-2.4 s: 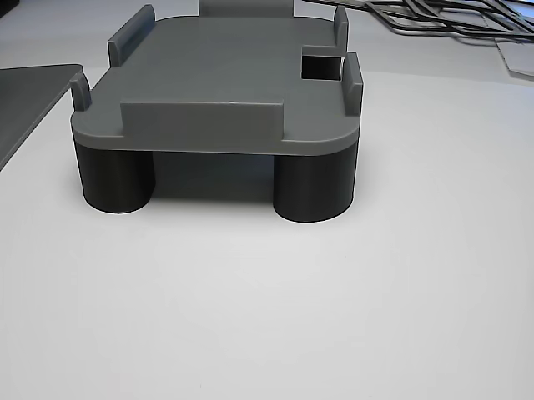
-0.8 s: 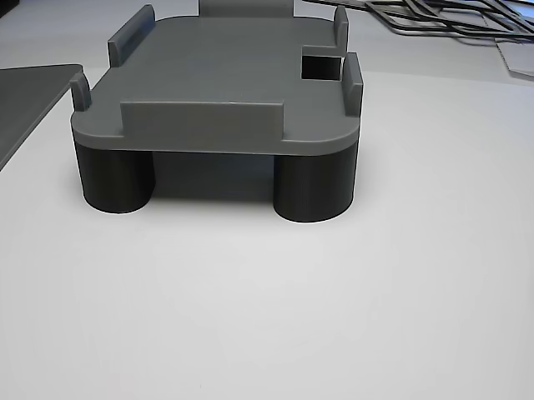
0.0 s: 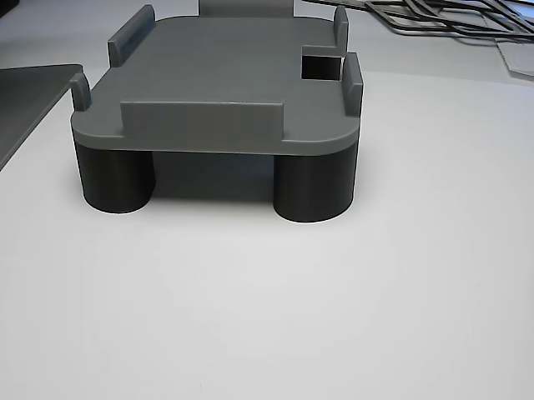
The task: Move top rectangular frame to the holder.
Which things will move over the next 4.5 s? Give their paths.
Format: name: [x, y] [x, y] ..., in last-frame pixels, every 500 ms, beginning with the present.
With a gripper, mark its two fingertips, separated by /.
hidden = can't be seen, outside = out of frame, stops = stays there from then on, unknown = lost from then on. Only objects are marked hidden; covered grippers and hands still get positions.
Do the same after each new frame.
tan and black rectangular frame: hidden hidden hidden [253, 4] [236, 15] [232, 32] [231, 57] [230, 62] stops
black robot gripper: outside outside outside [119, 38]/[139, 30] [103, 53]/[122, 47] [88, 59]/[119, 54] [61, 60]/[121, 56] outside outside outside

